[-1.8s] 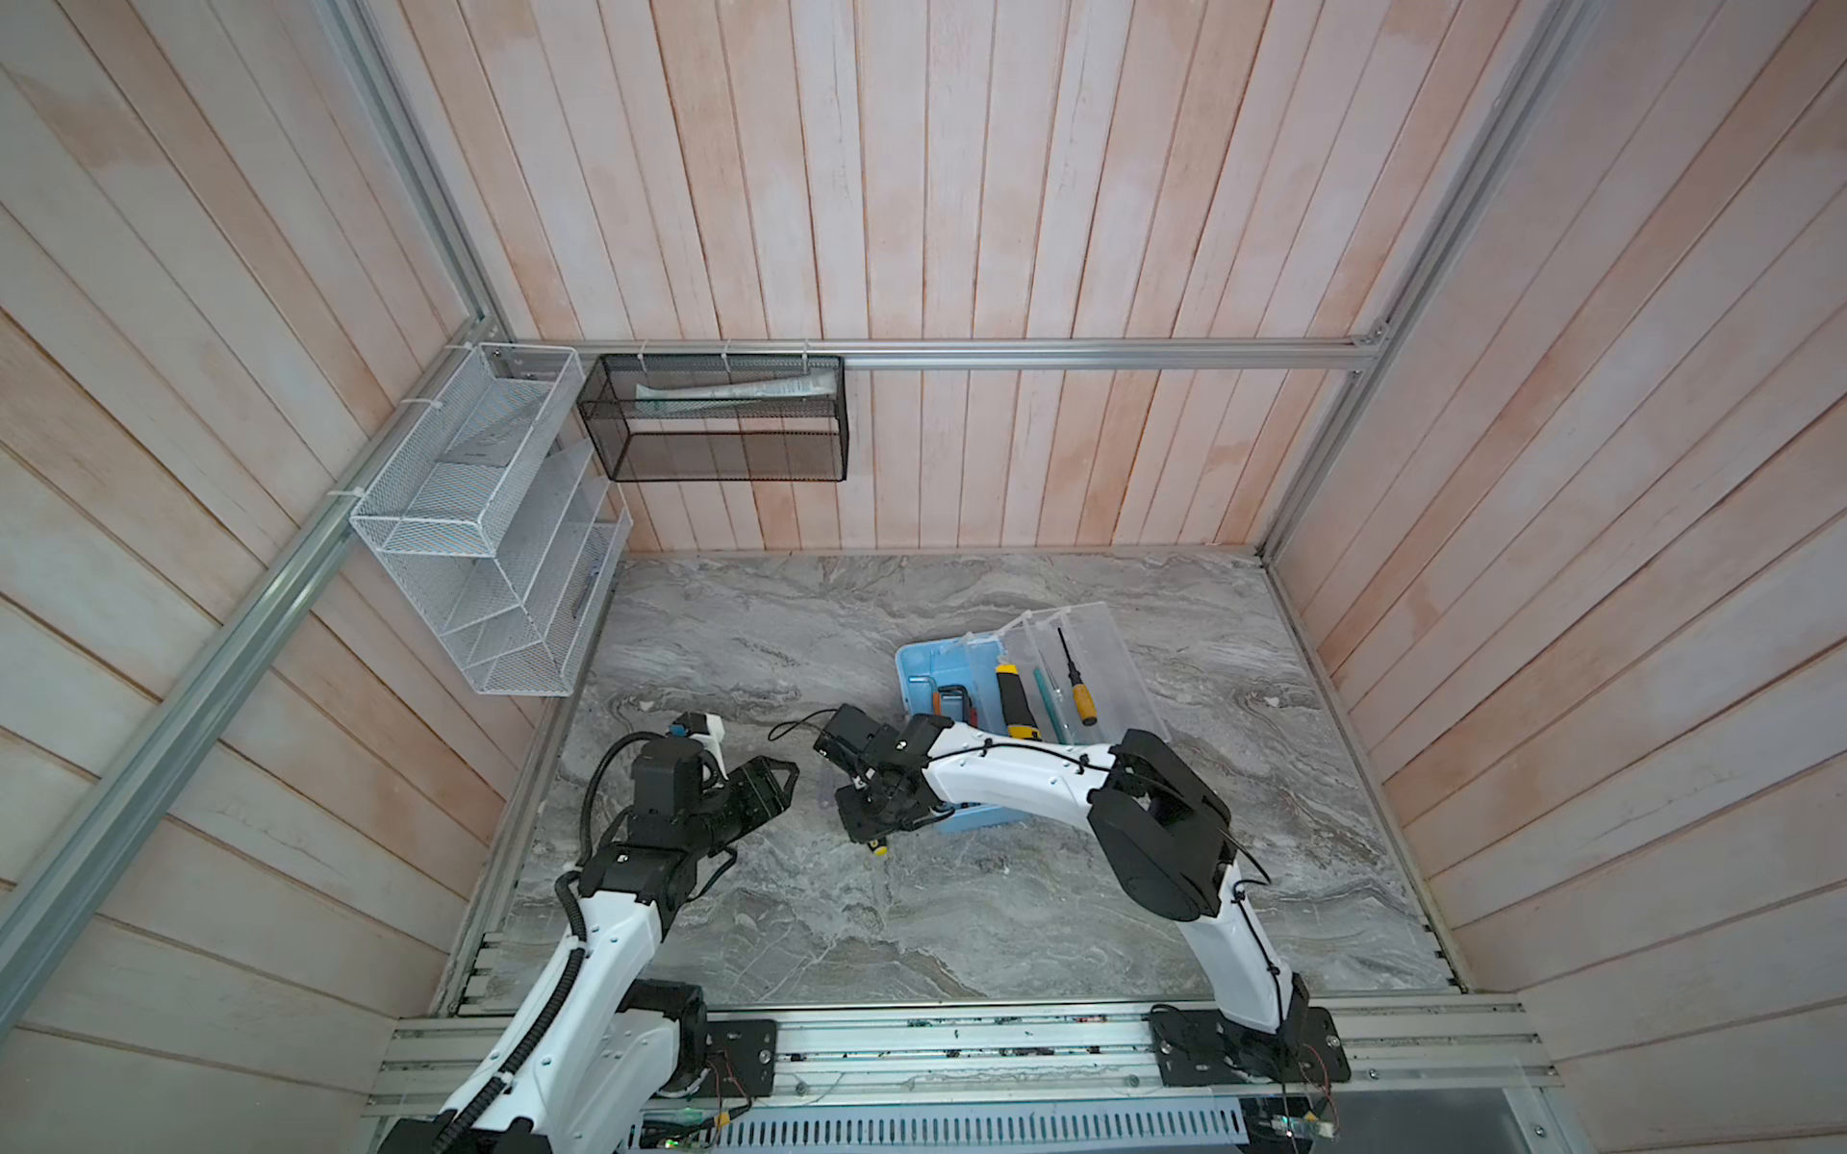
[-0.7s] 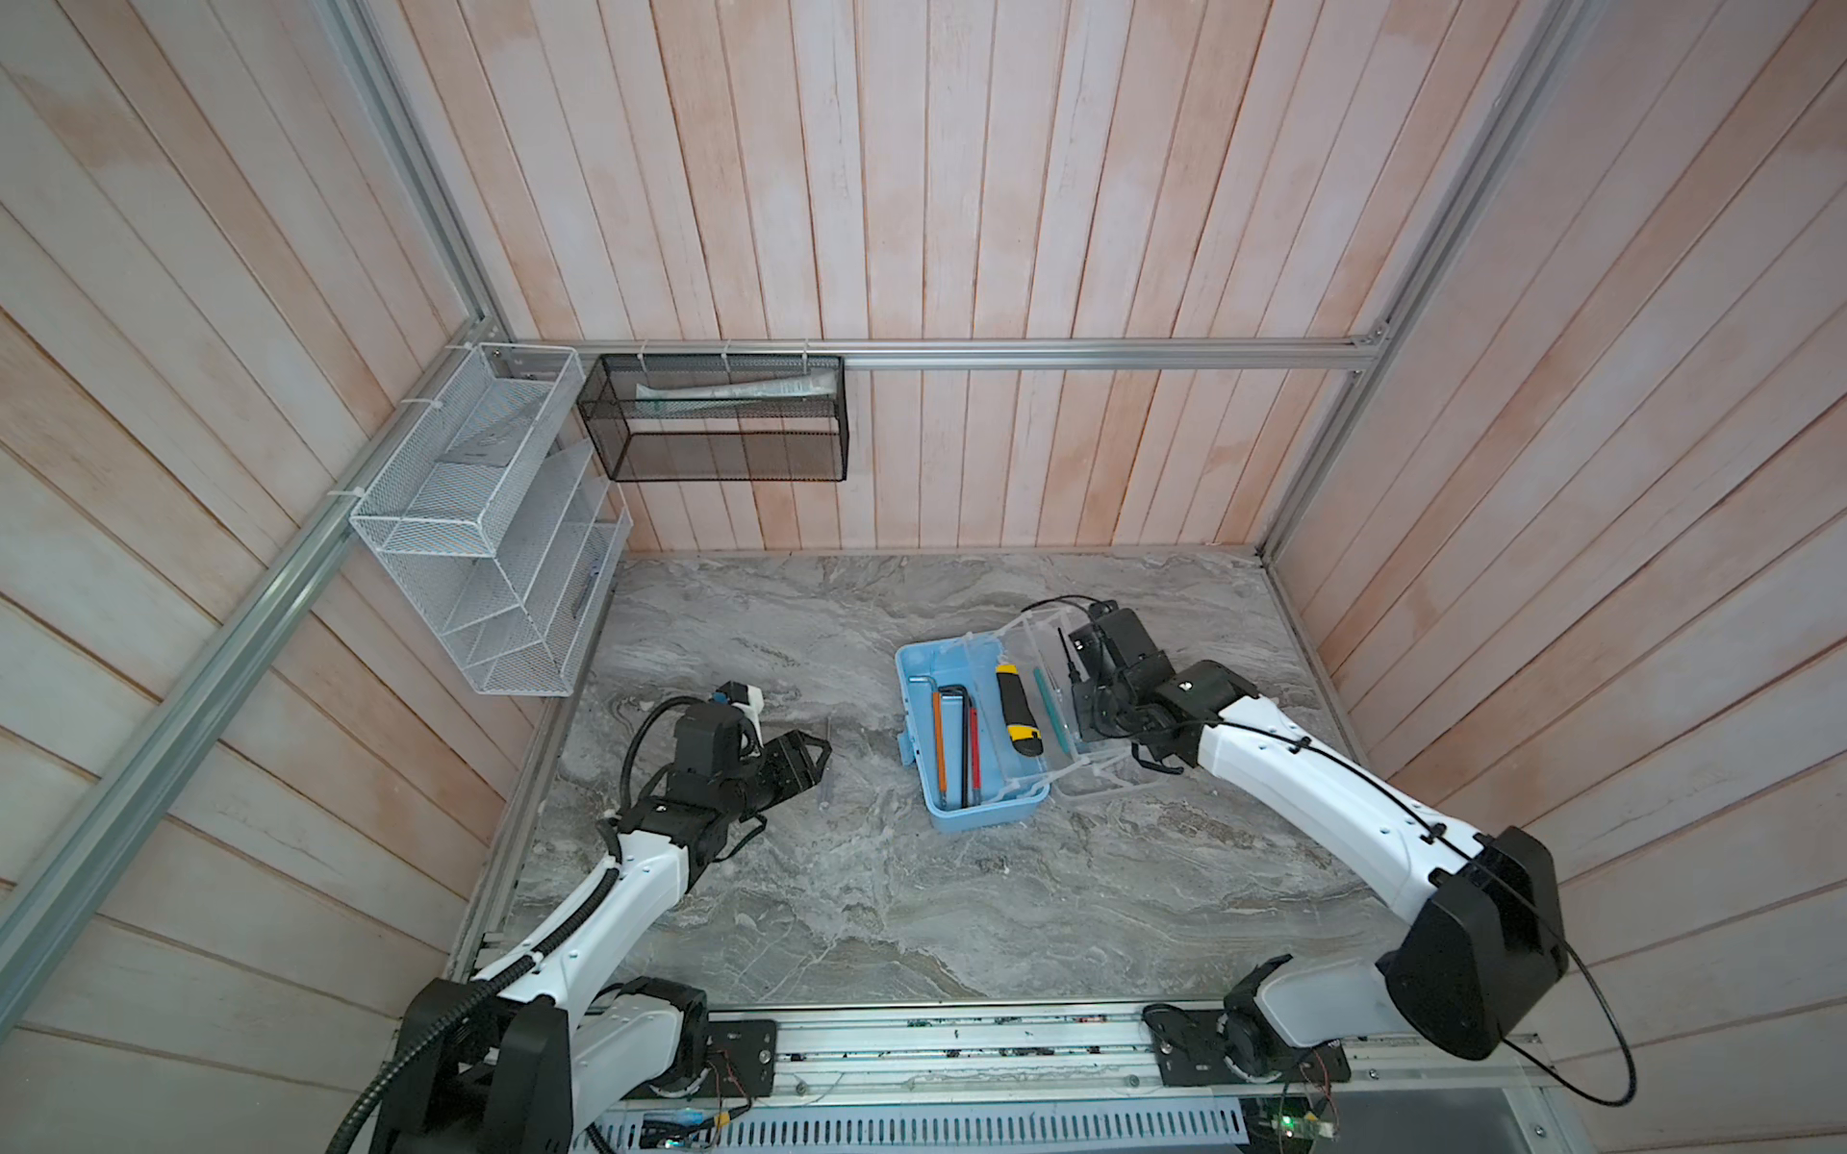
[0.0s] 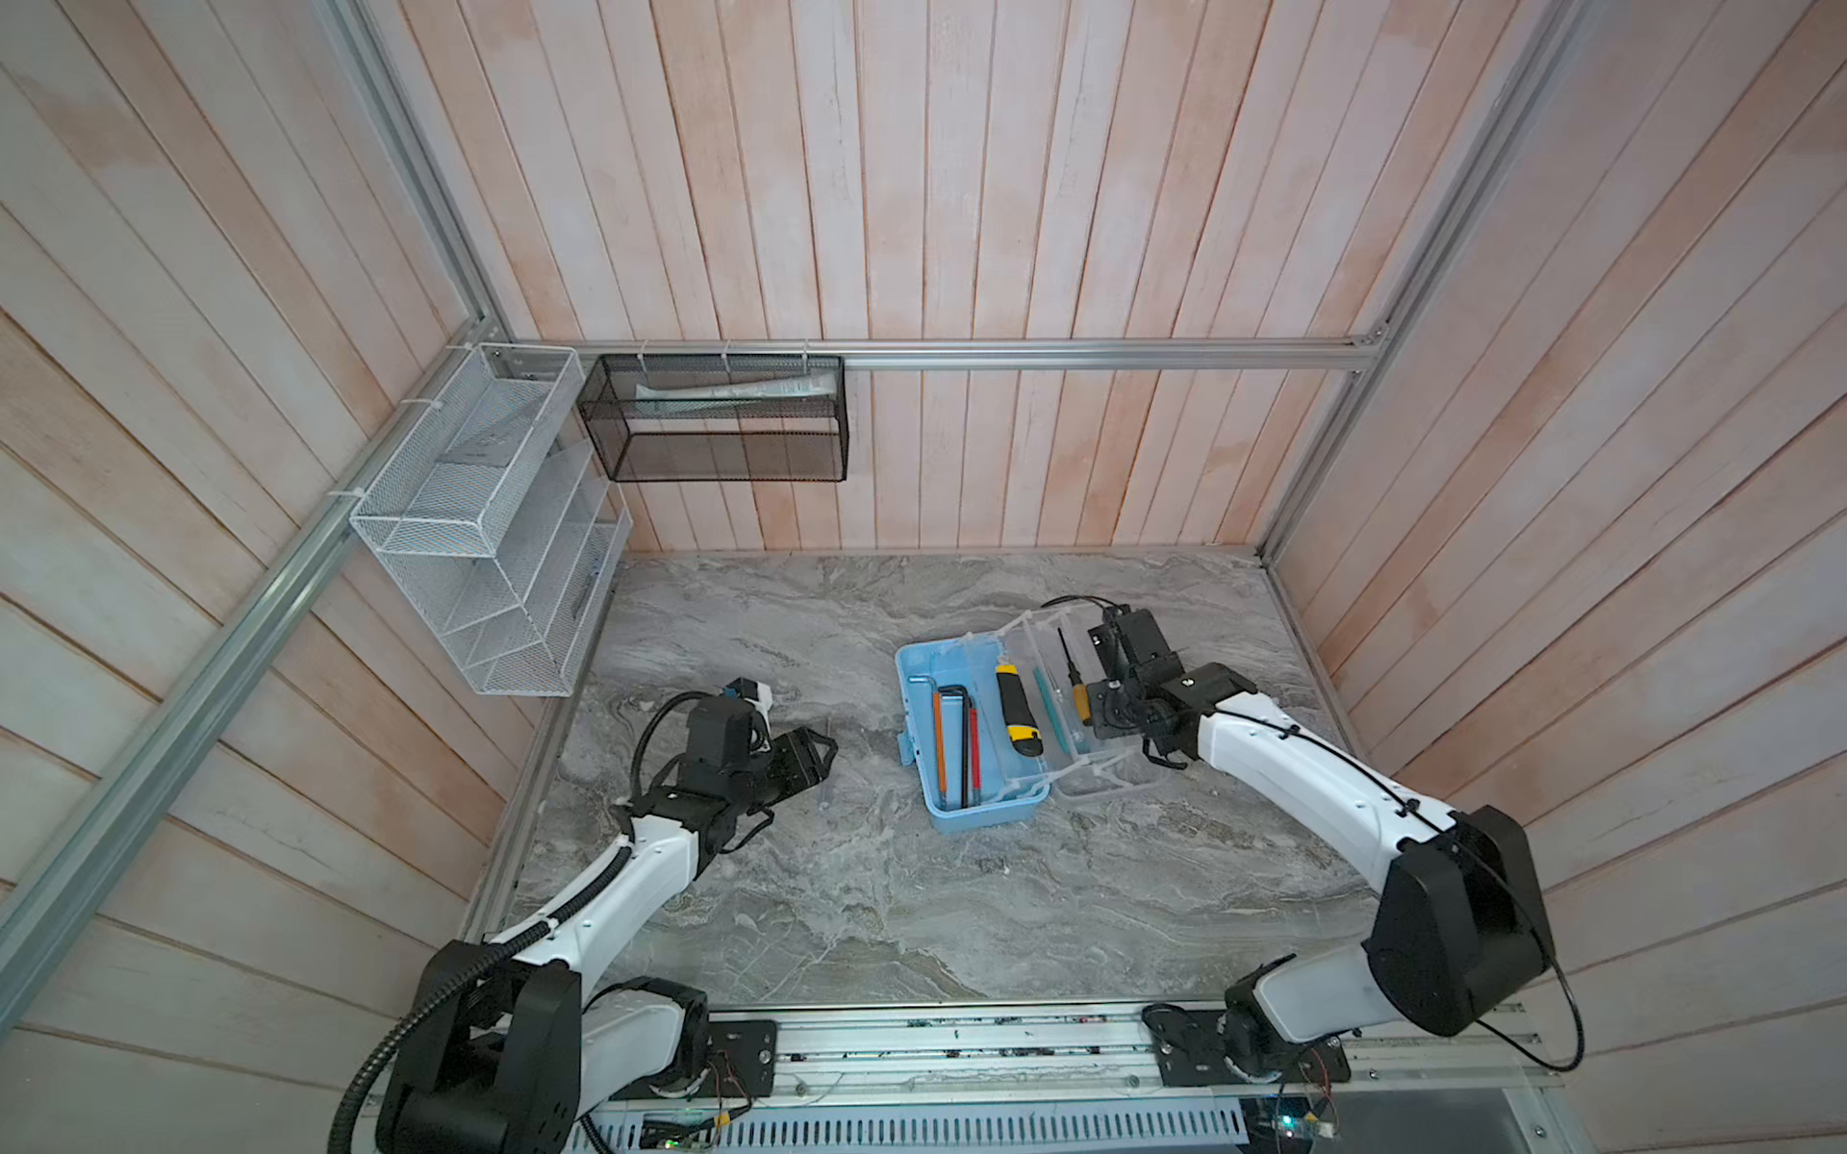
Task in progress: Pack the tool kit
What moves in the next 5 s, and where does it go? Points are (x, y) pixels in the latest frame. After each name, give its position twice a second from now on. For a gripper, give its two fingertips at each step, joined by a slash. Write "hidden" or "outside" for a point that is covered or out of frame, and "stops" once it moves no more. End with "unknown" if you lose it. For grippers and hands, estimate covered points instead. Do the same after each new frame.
robot's left gripper: (801, 763)/(835, 746) (802, 763)/(835, 747) (793, 744)/(826, 728) (763, 776)/(791, 752) (748, 782)/(774, 757) (749, 788)/(775, 762) (751, 790)/(778, 764) (755, 789)/(781, 764) (763, 767)/(792, 744) (838, 726)/(872, 710) (857, 697)/(892, 683)
robot's right gripper: (1114, 701)/(1130, 699) (1105, 675)/(1130, 672) (997, 632)/(1020, 631) (856, 718)/(881, 711) (804, 768)/(829, 759) (807, 785)/(830, 775) (812, 788)/(830, 780) (819, 785)/(826, 782) (883, 712)/(890, 709) (1105, 683)/(1113, 682) (1125, 706)/(1134, 705)

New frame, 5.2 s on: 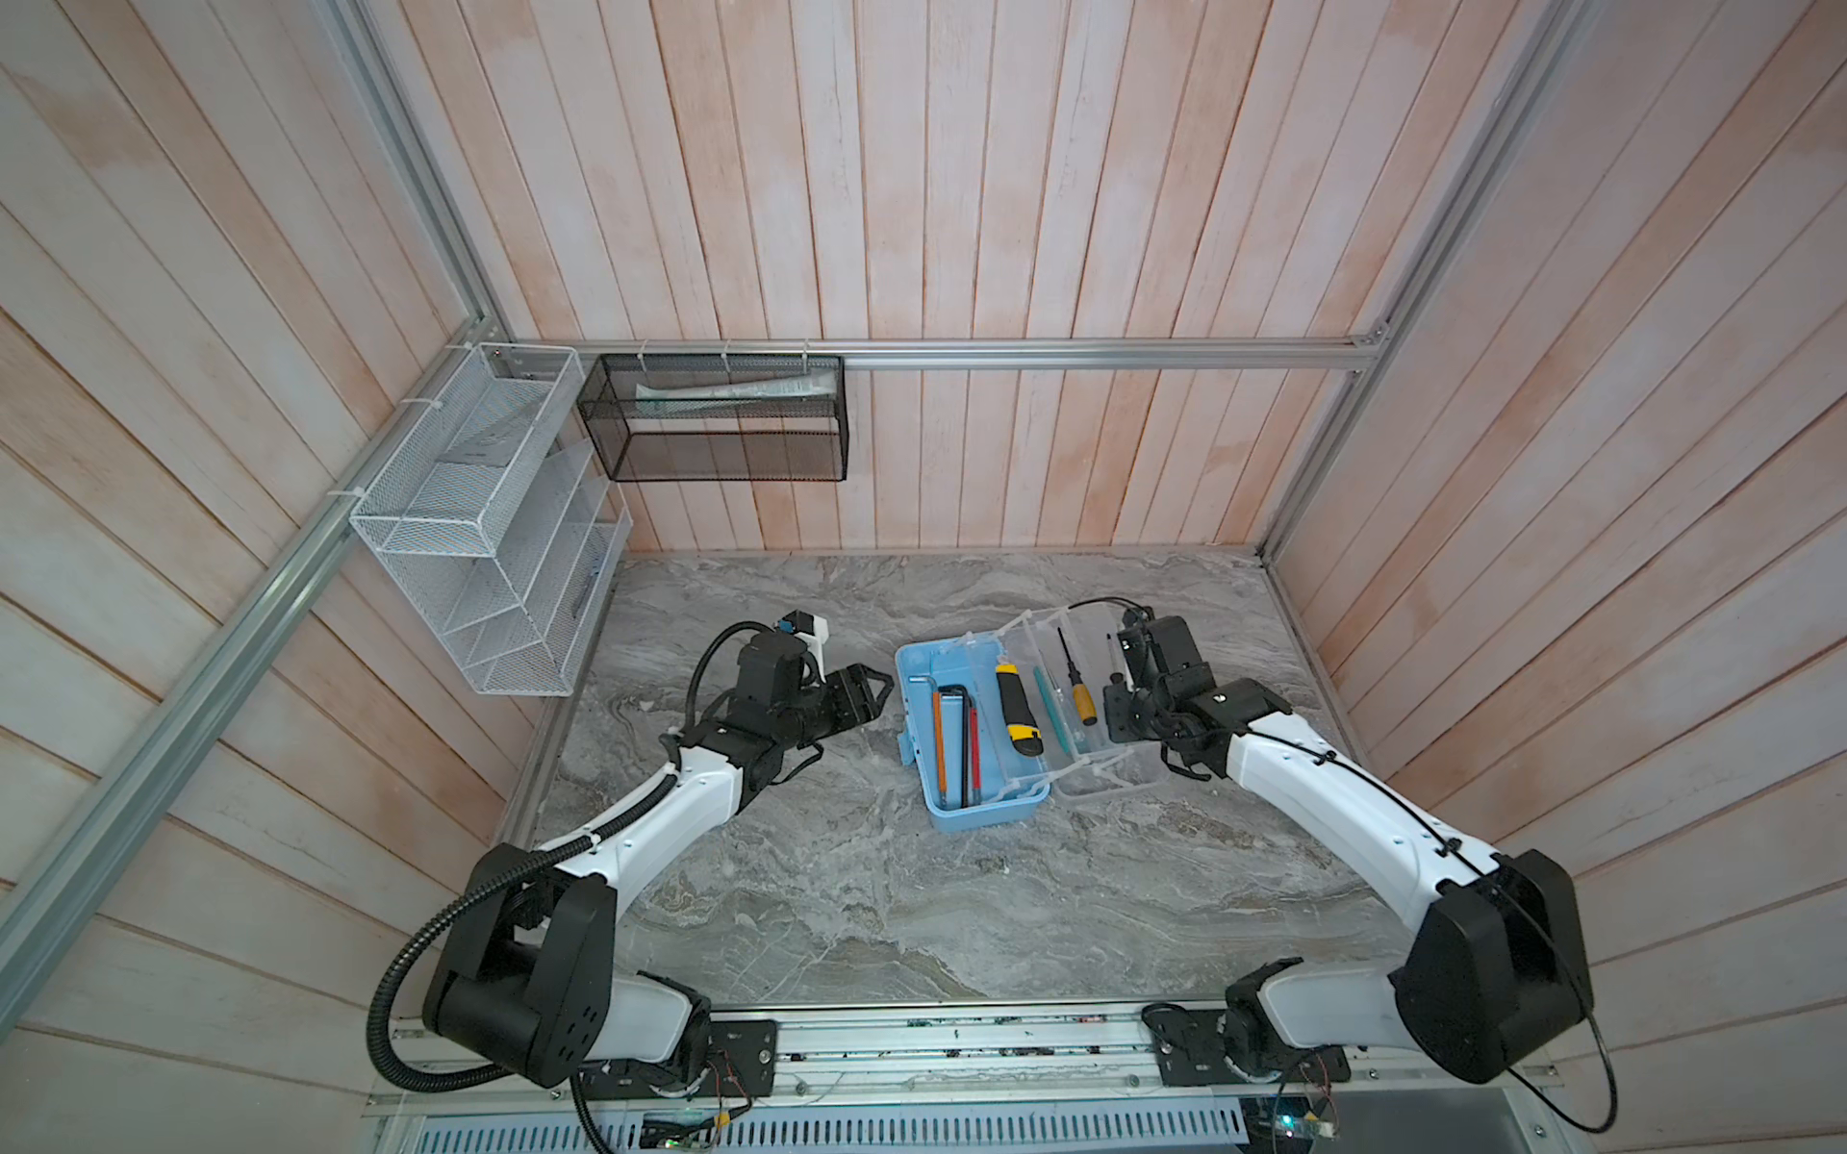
black screwdriver with yellow cap: (1117, 690) (1117, 690) (1117, 690) (1117, 690) (1117, 690) (1117, 690) (1117, 690) (1114, 697) (1112, 705) (1102, 704) (1074, 701)
robot's left gripper: (857, 697)/(892, 683) (857, 700)/(893, 686) (858, 700)/(893, 685) (860, 699)/(895, 685) (876, 664)/(912, 656) (895, 681)/(921, 677) (905, 678)/(918, 676) stops
robot's right gripper: (1129, 702)/(1138, 701) (1124, 701)/(1138, 699) (1121, 701)/(1140, 699) (1121, 692)/(1146, 691) (1236, 690)/(1259, 702) (1213, 742)/(1230, 755) (1175, 755)/(1188, 767) (1147, 768)/(1156, 775) (1141, 765)/(1144, 767) (1139, 758)/(1141, 759) (1133, 738)/(1136, 739)

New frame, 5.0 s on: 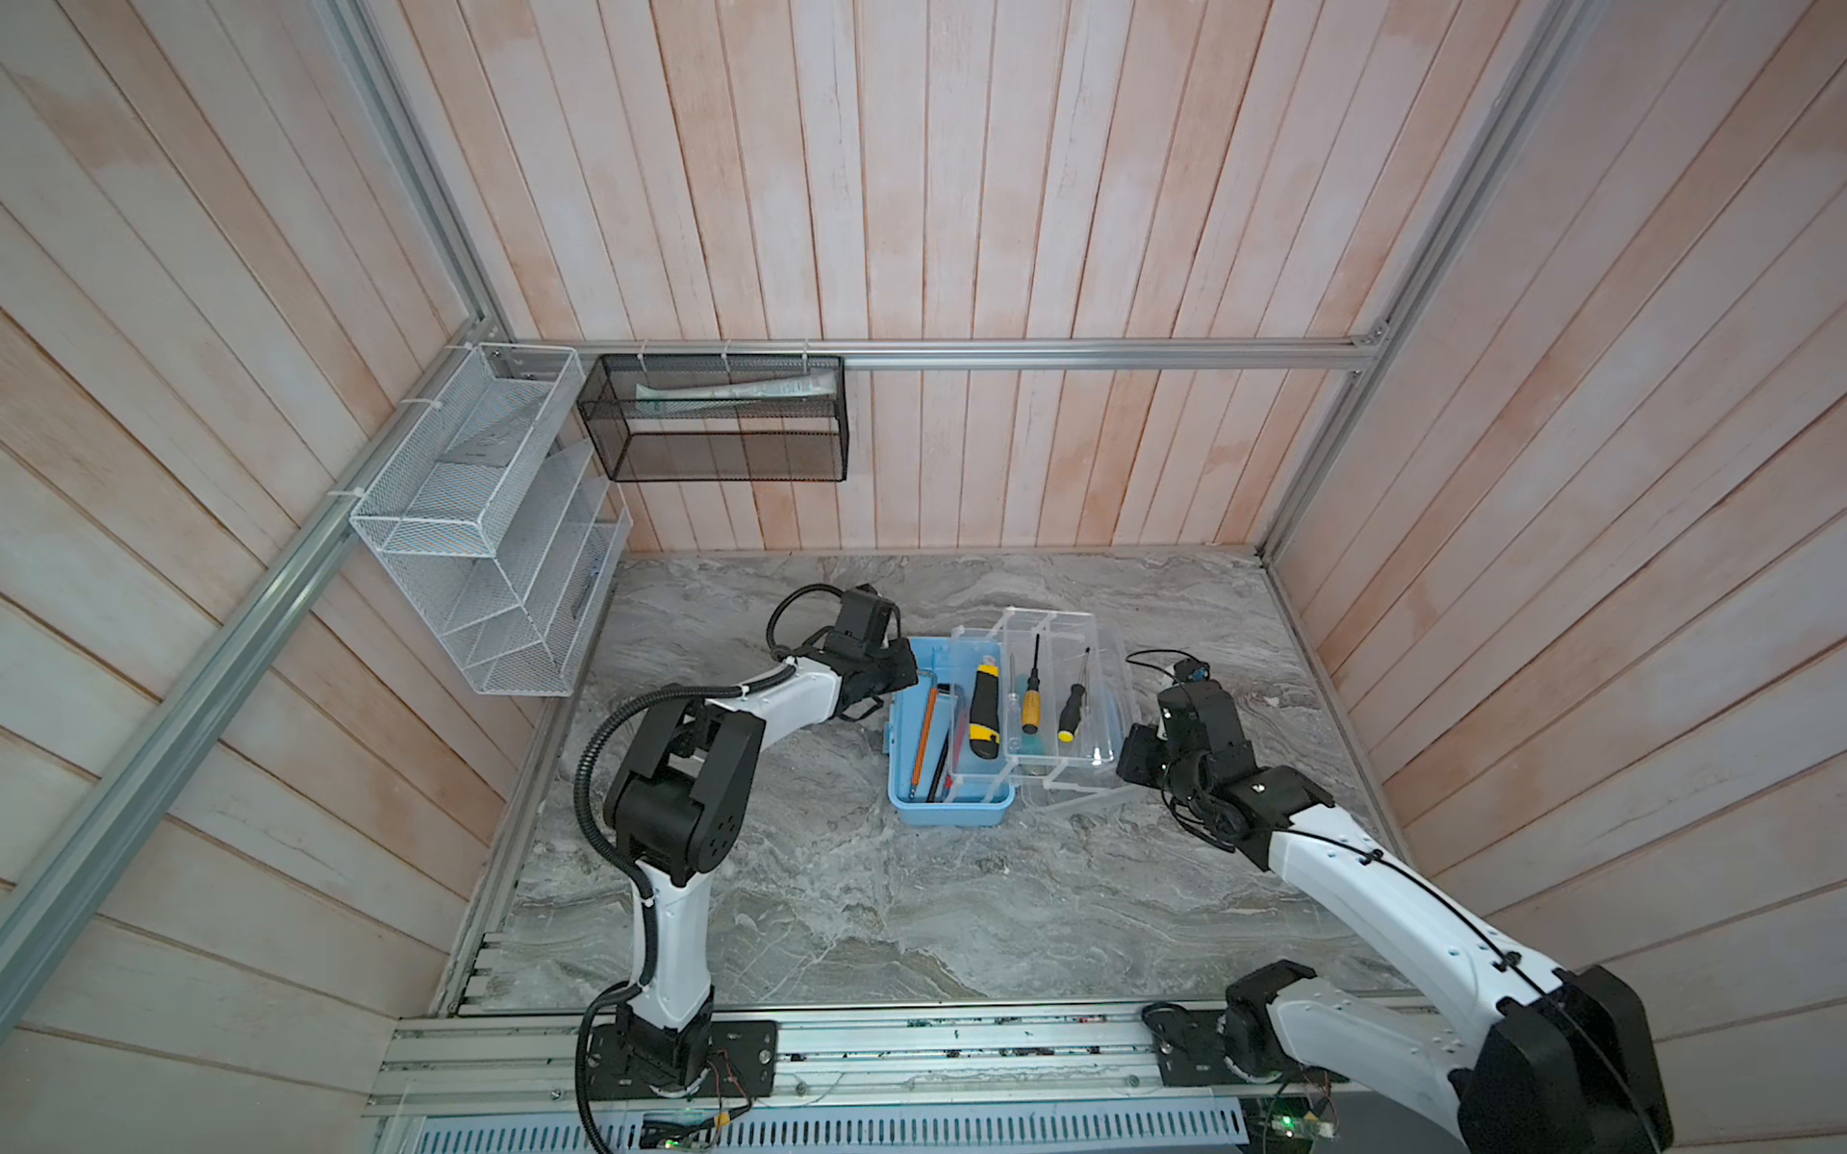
blue toolbox with clear lid: (1004, 715) (984, 713) (964, 715) (976, 740) (987, 757) (1000, 762) (1007, 756) (1007, 756) (995, 751) stops
black screwdriver with yellow cap: (1074, 701) (1042, 692) (1013, 701) hidden hidden hidden (1025, 756) stops
robot's left gripper: (906, 668)/(910, 667) (903, 671)/(907, 670) (904, 672)/(908, 670) (909, 676)/(913, 674) (940, 699)/(944, 698) (922, 684)/(948, 674) (893, 679)/(925, 668) (898, 735)/(929, 726) (908, 736)/(936, 726) (883, 746)/(923, 738) (872, 799)/(926, 803)
robot's right gripper: (1133, 738)/(1136, 739) (1105, 693)/(1109, 693) (1040, 676)/(1046, 675) (980, 684)/(994, 681) (933, 700)/(956, 693) (979, 695)/(1001, 692) (1017, 714)/(1039, 714) (1039, 724)/(1060, 727) (1014, 673)/(1030, 676) (1017, 669)/(1035, 672) (1039, 691)/(1060, 695)

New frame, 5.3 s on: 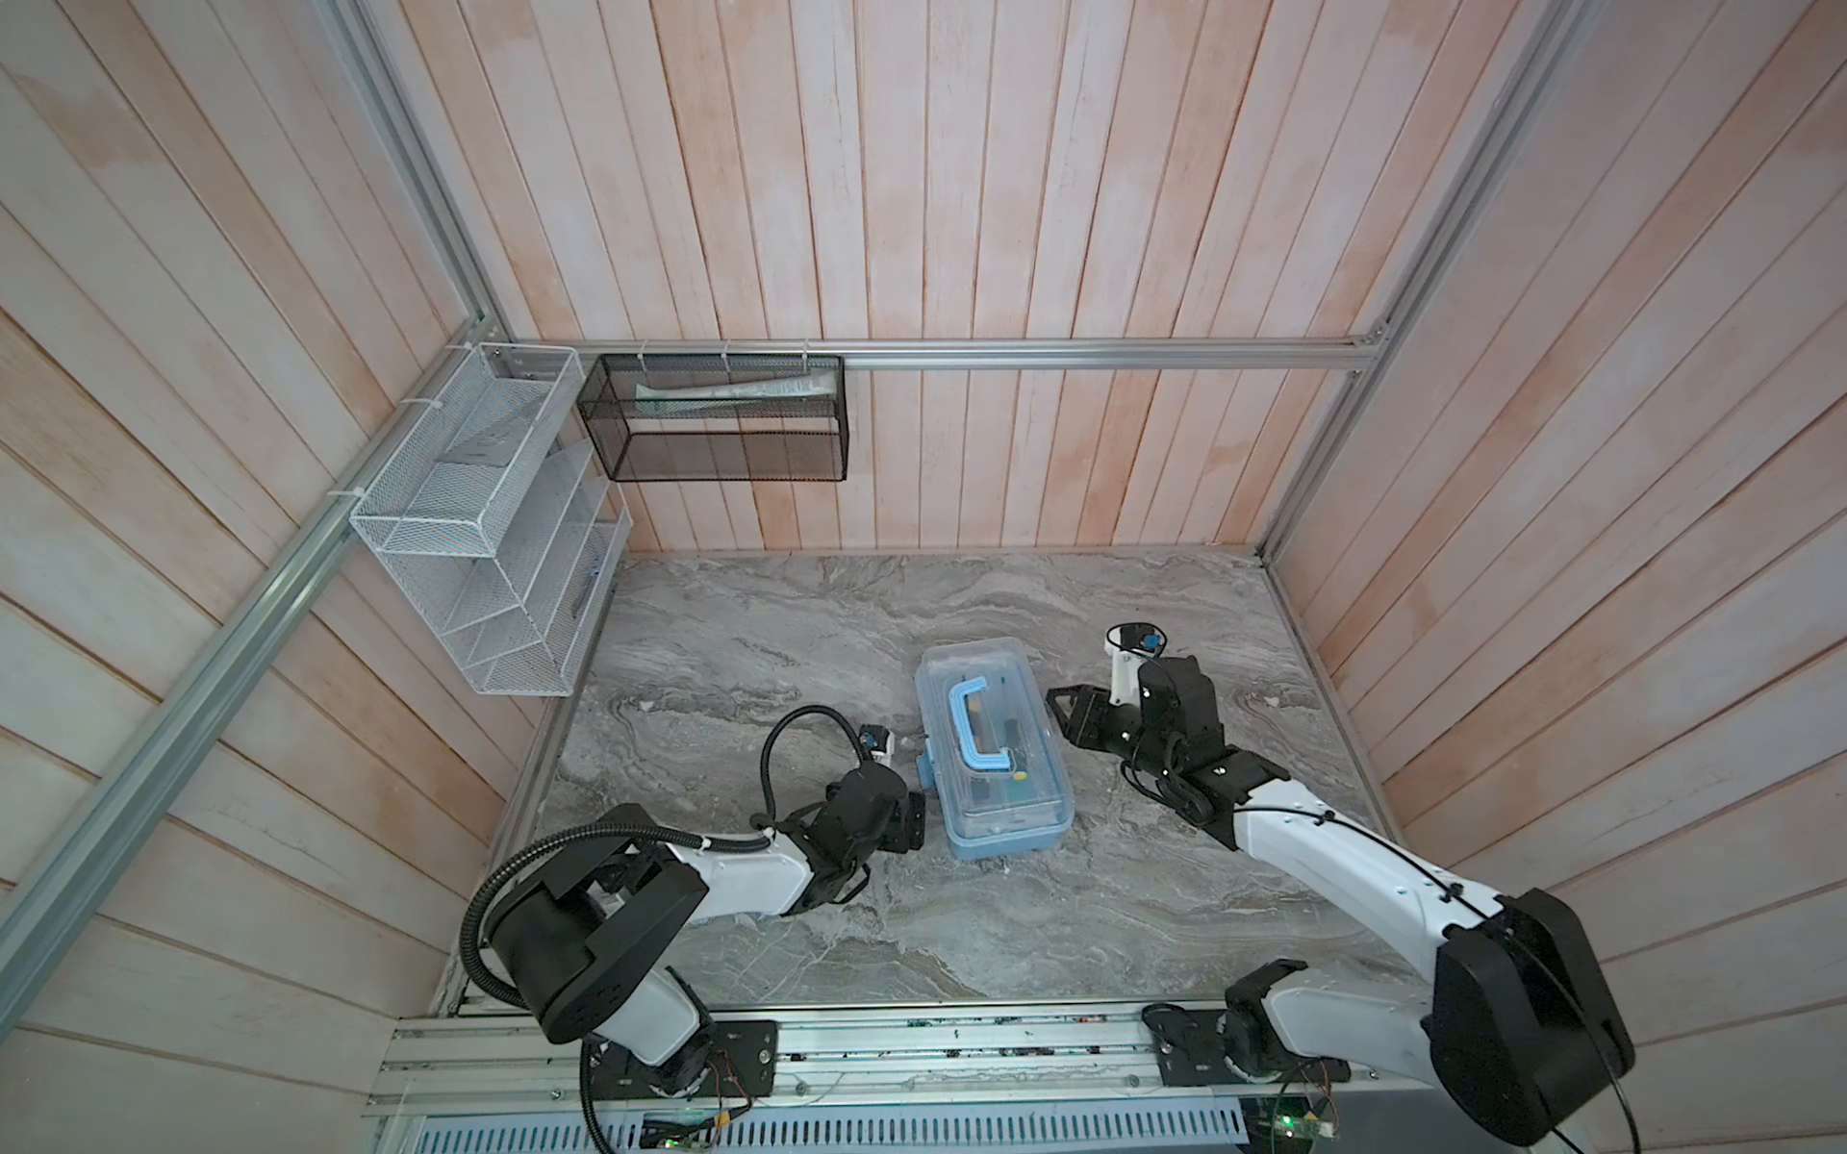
robot's left gripper: (868, 792)/(922, 800) (883, 781)/(935, 789) (876, 770)/(927, 774) (875, 748)/(924, 750) (887, 753)/(925, 749) (899, 752)/(930, 743) (916, 750)/(937, 743) stops

